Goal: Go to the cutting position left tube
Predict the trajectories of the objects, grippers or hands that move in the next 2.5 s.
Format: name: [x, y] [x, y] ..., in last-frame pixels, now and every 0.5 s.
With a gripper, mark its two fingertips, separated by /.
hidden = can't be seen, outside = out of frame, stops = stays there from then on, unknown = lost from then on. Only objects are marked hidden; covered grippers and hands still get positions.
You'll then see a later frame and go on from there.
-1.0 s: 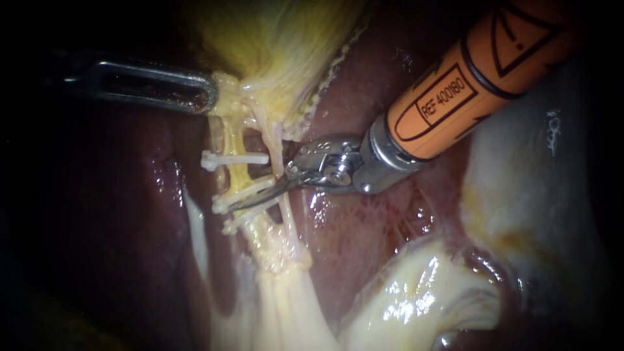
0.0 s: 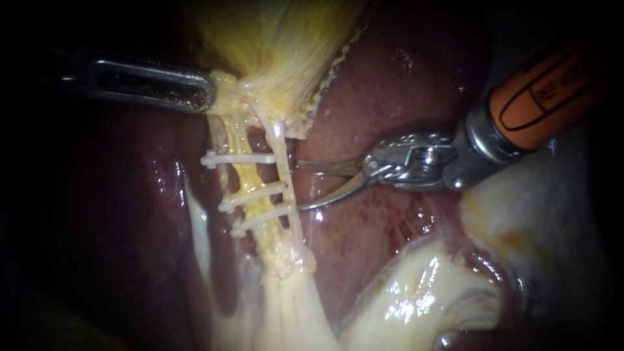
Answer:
right gripper: [294, 165]/[295, 209] [276, 169]/[281, 213] [257, 174]/[266, 217] [246, 169]/[244, 206] [198, 175]/[203, 214] [179, 172]/[180, 207]

